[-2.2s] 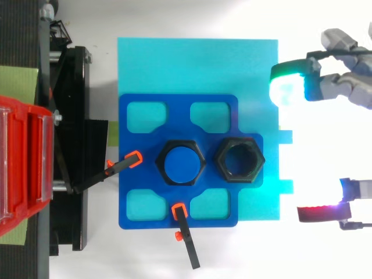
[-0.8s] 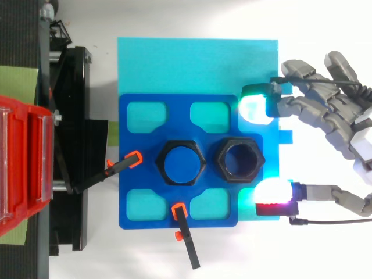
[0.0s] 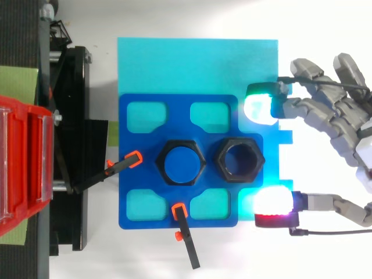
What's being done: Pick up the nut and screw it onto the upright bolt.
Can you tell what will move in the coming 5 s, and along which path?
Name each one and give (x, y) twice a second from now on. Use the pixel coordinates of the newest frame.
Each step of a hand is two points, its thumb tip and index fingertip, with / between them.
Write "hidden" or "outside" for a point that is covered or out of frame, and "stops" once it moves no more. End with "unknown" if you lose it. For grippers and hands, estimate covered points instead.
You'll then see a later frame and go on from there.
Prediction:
black hexagonal nut: (239, 160) (239, 160) (239, 160) (239, 160) (240, 160) (240, 161) (240, 161) (241, 161) (241, 160) (240, 162) (238, 169)
five-fingered robot hand: (270, 199)/(258, 112) (264, 200)/(254, 115) (258, 201)/(251, 118) (254, 201)/(248, 120) (254, 200)/(249, 121) (253, 201)/(249, 124) (252, 201)/(248, 124) (251, 197)/(250, 125) (251, 195)/(252, 127) (250, 196)/(251, 129) (249, 202)/(247, 134)

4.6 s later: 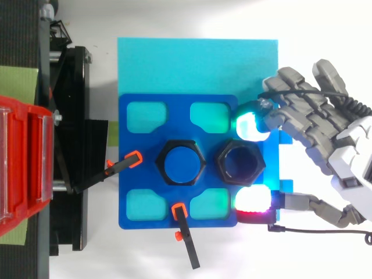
black hexagonal nut: (240, 163) (237, 170) (257, 146) (277, 121) (255, 117) (212, 134) (191, 140) (182, 133) (177, 142) (176, 158) (179, 161)
five-fingered robot hand: (250, 196)/(251, 129) (248, 204)/(246, 135) (277, 181)/(265, 105) (307, 159)/(283, 75) (293, 163)/(256, 59) (254, 181)/(209, 74) (229, 181)/(188, 85) (213, 170)/(180, 85) (206, 177)/(176, 97) (206, 193)/(176, 113) (208, 195)/(179, 117)

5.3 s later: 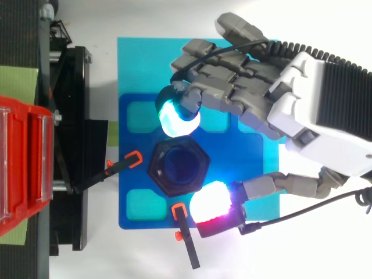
black hexagonal nut: (178, 166) (178, 174) (179, 172) (180, 168) (180, 168) (181, 165) stops
five-fingered robot hand: (208, 201)/(178, 122) (208, 208)/(178, 131) (208, 207)/(180, 129) (208, 203)/(180, 124) (208, 202)/(181, 123) (209, 199)/(183, 121) (210, 196)/(185, 119) (210, 196)/(185, 119) (209, 198)/(178, 119) (212, 189)/(161, 110) (215, 190)/(154, 116)

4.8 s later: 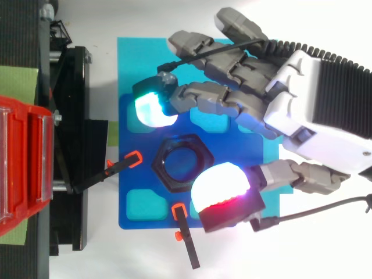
five-fingered robot hand: (216, 185)/(153, 112) (213, 196)/(155, 122) (210, 206)/(156, 132) (207, 210)/(158, 136) (205, 204)/(163, 131) (201, 202)/(168, 132) (197, 212)/(165, 136) (196, 213)/(145, 123) (198, 210)/(147, 132) (201, 207)/(151, 139) (203, 203)/(156, 136)

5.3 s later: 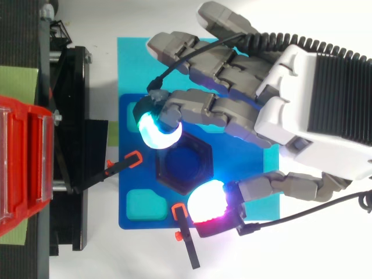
five-fingered robot hand: (205, 200)/(159, 134) (206, 197)/(155, 127) (208, 198)/(157, 125) (209, 201)/(161, 125) (207, 204)/(160, 126) (208, 208)/(160, 125) (208, 204)/(164, 125) (209, 199)/(168, 125) (209, 198)/(172, 124) (207, 198)/(171, 121) (204, 201)/(166, 120)

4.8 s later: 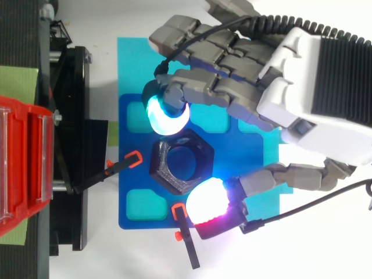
black hexagonal nut: (182, 162) (181, 164) (182, 167) (184, 169) (185, 168) (184, 167) (184, 170) (180, 176) (178, 175) stops
five-fingered robot hand: (205, 199)/(167, 119) (204, 203)/(166, 121) (205, 204)/(167, 125) (205, 206)/(168, 130) (205, 205)/(169, 130) (204, 204)/(168, 129) (204, 207)/(167, 132) (201, 214)/(163, 140) (195, 213)/(159, 140) (191, 212)/(157, 140) (194, 210)/(160, 135)

